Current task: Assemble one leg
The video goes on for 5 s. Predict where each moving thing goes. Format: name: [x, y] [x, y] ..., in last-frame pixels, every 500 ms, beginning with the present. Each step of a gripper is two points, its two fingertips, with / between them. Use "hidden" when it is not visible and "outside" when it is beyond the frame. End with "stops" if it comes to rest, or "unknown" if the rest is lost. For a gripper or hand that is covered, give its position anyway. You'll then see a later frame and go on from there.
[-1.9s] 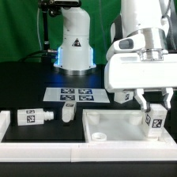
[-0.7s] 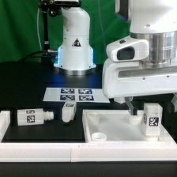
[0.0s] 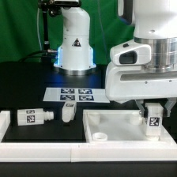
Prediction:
gripper: [147, 116]/[162, 115] [146, 116]/[159, 119] [147, 114]/[156, 119] [142, 113]/[164, 119] [140, 113]/[172, 117] [142, 113]/[173, 113] [151, 113]/[165, 114] [150, 112]/[162, 116] [148, 110]/[161, 117] [142, 112]/[172, 118] [137, 116]/[168, 116]

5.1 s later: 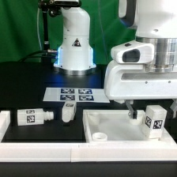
gripper: [137, 117]/[167, 117] [145, 117]/[160, 118] [147, 116]/[159, 120] [152, 115]/[158, 120] [145, 115]/[169, 123] [144, 116]/[175, 121] [142, 119]/[168, 121] [148, 119]/[162, 121] [148, 117]/[157, 123] [151, 117]/[155, 122] [147, 116]/[172, 126]

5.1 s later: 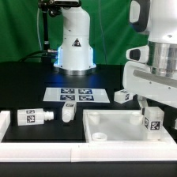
gripper: [148, 116]/[173, 126] [141, 117]/[171, 123] [136, 119]/[169, 122] [141, 122]/[169, 119] [139, 122]/[167, 119] [143, 122]/[171, 119] [149, 120]/[163, 121] [145, 119]/[158, 123] [146, 117]/[154, 121] [149, 116]/[151, 121] [150, 116]/[150, 120]

